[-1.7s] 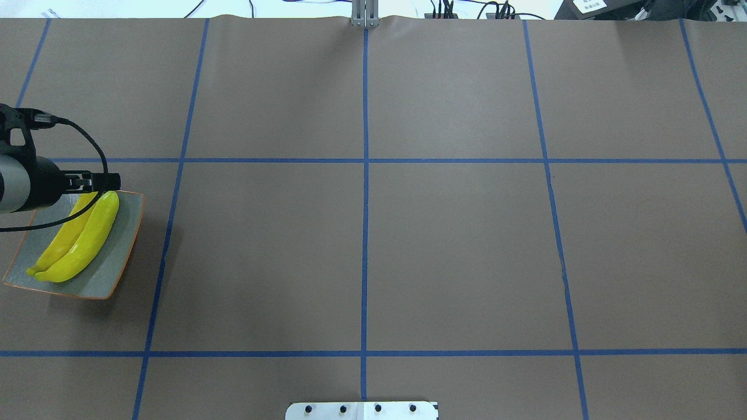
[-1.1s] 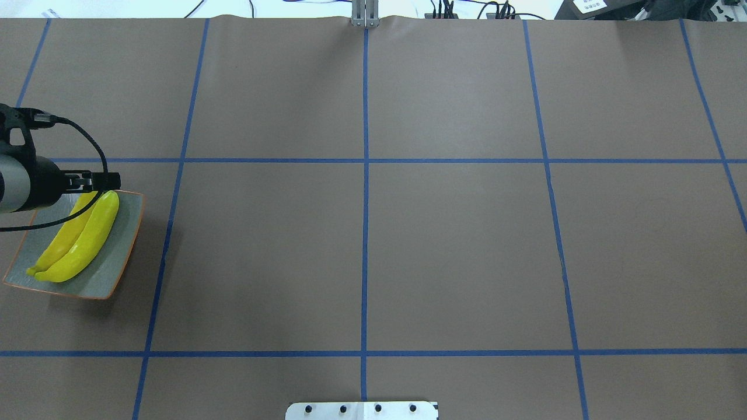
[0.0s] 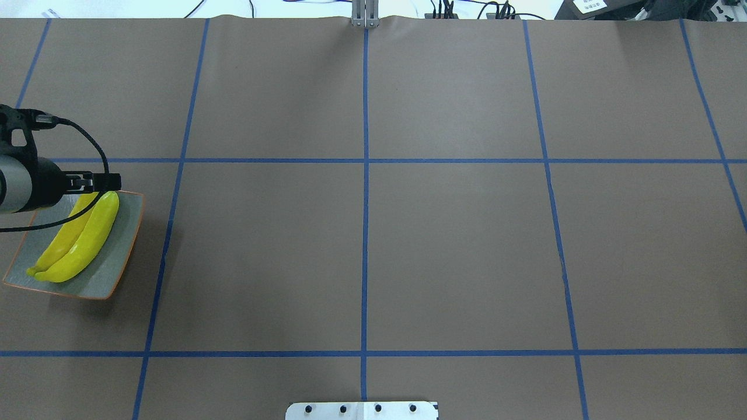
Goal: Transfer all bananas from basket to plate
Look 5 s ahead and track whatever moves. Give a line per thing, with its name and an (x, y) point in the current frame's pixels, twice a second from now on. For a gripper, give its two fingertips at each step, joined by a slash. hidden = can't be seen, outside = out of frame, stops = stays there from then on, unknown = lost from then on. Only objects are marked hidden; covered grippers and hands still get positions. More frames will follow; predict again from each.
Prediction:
robot's left gripper: (67, 181)/(118, 182) (67, 181)/(118, 181) (67, 181)/(118, 181) (68, 181)/(119, 181) (72, 179)/(123, 179) (73, 179)/(123, 179) (72, 178)/(123, 179) (72, 179)/(123, 179) (73, 178)/(123, 179) (79, 176)/(129, 177) (107, 163)/(155, 162)

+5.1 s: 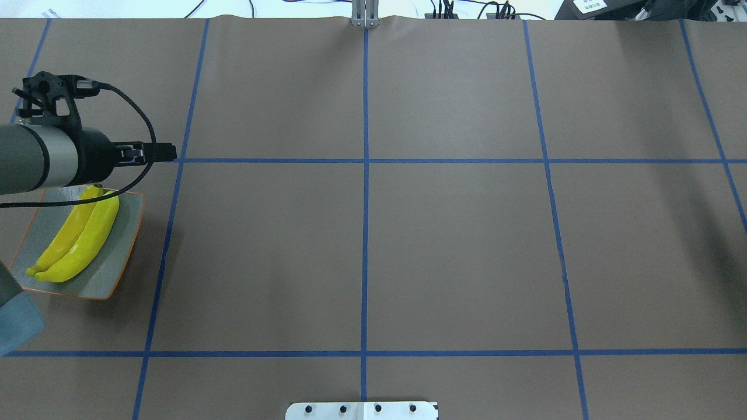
yellow banana: hidden (719, 77) (656, 70) (524, 80) (465, 103) (427, 129) (413, 151) (410, 165) (409, 169) (403, 175) (400, 178)
robot's left gripper: (123, 155)/(171, 153) (192, 131)/(239, 127) (261, 131)/(307, 121) (311, 131)/(358, 118) (346, 151)/(394, 143) (362, 170)/(410, 169) (367, 178)/(415, 179) (370, 183)/(418, 186) (375, 186)/(421, 190) (381, 193)/(426, 198) (400, 196)/(426, 199)
robot's right gripper: outside (699, 71)/(718, 69) (599, 53)/(620, 61) (511, 60)/(533, 74) (448, 86)/(470, 99) (411, 114)/(434, 123) (398, 139)/(421, 146) (397, 151)/(420, 158) (395, 155)/(419, 162) (388, 161)/(413, 167) (385, 164)/(410, 170)

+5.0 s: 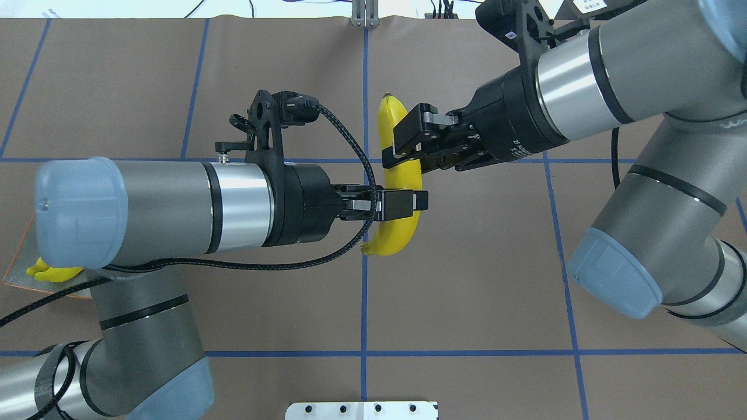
yellow banana: (400, 178) (398, 182) (395, 183) (383, 186) (371, 190) (337, 194) (264, 202) (190, 209) (147, 217) (125, 226) (104, 234)
robot's left gripper: (400, 196)/(426, 199) (402, 199)/(425, 202) (399, 201)/(422, 204) (382, 207)/(404, 209) (376, 209)/(398, 211) (355, 213)/(376, 214) (272, 223)/(294, 222) (193, 216)/(216, 214) (121, 233)/(146, 232) (81, 240)/(107, 243) (62, 233)/(107, 242)
robot's right gripper: (385, 164)/(410, 170) (378, 157)/(422, 168) (391, 134)/(442, 150) (441, 90)/(487, 110) (463, 81)/(508, 100) (487, 76)/(531, 93) (582, 73)/(623, 80) (688, 112)/(727, 105) (740, 130)/outside stops

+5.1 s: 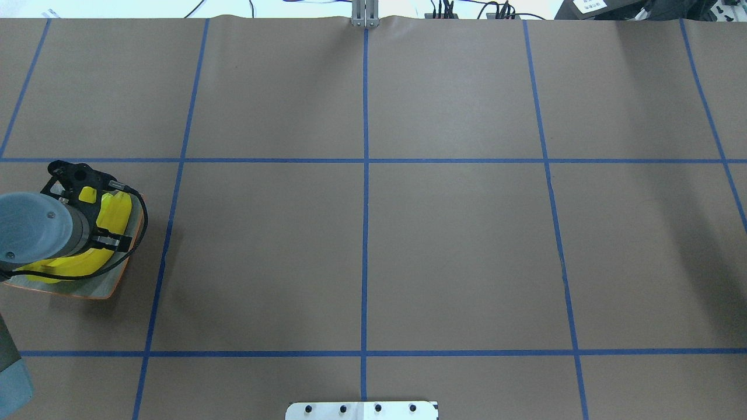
robot's left gripper: (59, 226)/(113, 239) (87, 200)/(142, 216) (99, 195)/(153, 210) (99, 194)/(154, 209) (98, 195)/(153, 209) (98, 195)/(153, 208) (98, 194)/(153, 208) (99, 194)/(154, 208) (100, 194)/(155, 208) (113, 197)/(168, 210) (148, 193)/(202, 202)
robot's right gripper: (745, 130)/outside outside outside outside outside outside outside outside outside outside outside

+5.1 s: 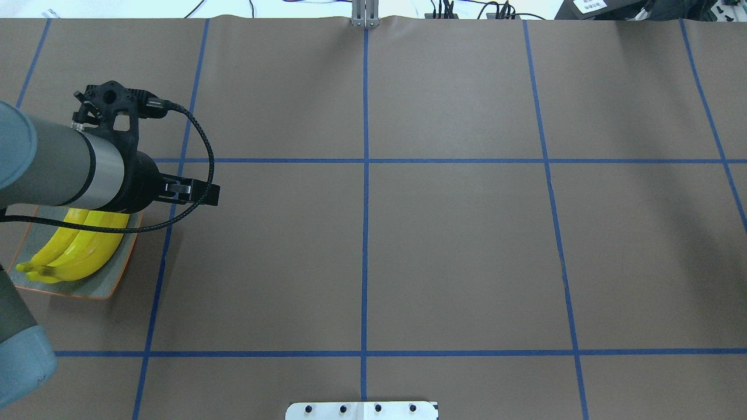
yellow banana: hidden (690, 51) (647, 49) (585, 49) (540, 58) (499, 79) (472, 101) (458, 115) (448, 128) (444, 135) (441, 141)
robot's left gripper: (159, 190)/(214, 197) (218, 178)/(273, 179) (300, 161)/(348, 157) (330, 151)/(379, 143) (347, 144)/(398, 135) (371, 136)/(425, 125) (390, 144)/(445, 135) (400, 148)/(456, 140) (409, 151)/(462, 144) (417, 158)/(472, 152) (424, 164)/(476, 159)
robot's right gripper: outside (717, 39)/(738, 37) (640, 27)/(661, 34) (575, 17)/(596, 34) (539, 34)/(560, 52) (495, 51)/(517, 67) (462, 80)/(485, 93) (451, 90)/(473, 102) (441, 106)/(464, 117) (437, 115)/(460, 125) (436, 117)/(460, 127)

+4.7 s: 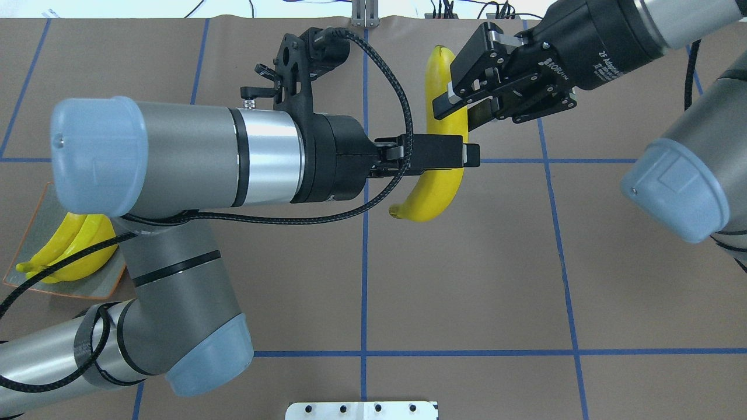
yellow banana: (442, 138) (441, 144) (439, 151) (434, 155) (402, 167) (333, 180) (245, 184) (154, 186) (106, 187) (88, 190) (69, 197)
robot's left gripper: (420, 161)/(475, 156) (434, 165)/(474, 162) (445, 168)/(471, 167) (440, 171)/(465, 169) (407, 181)/(430, 180) (337, 193)/(361, 191) (236, 192)/(262, 196) (139, 196)/(163, 205) (92, 198)/(114, 211) (80, 182)/(94, 202) (61, 192)/(65, 214)
robot's right gripper: (436, 116)/(460, 127) (436, 118)/(459, 128) (436, 119)/(458, 129) (434, 95)/(485, 119) (473, 44)/(522, 75) (545, 23)/(588, 47) (638, 48)/(678, 54) (738, 87)/outside outside outside outside

